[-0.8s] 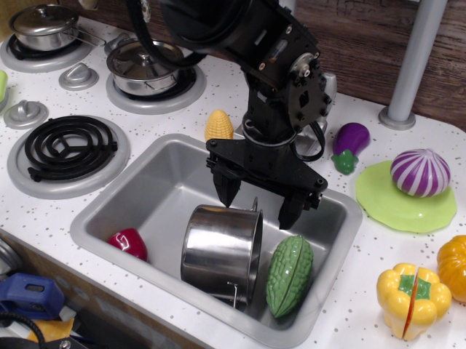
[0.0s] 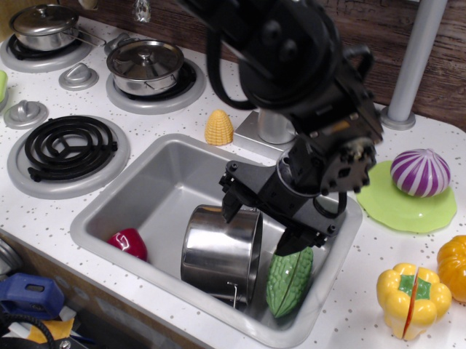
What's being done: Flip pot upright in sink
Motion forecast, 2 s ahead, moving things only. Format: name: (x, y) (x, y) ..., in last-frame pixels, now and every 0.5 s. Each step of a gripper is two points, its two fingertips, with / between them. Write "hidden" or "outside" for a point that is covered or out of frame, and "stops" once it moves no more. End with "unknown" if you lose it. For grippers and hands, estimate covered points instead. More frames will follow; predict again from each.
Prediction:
stainless steel pot: (222, 253) (218, 250) (214, 247) (210, 244) (223, 245)
black robot gripper: (226, 221)/(280, 254) (217, 217)/(258, 243) (208, 213)/(235, 231) (198, 209)/(213, 220) (196, 209)/(207, 217)

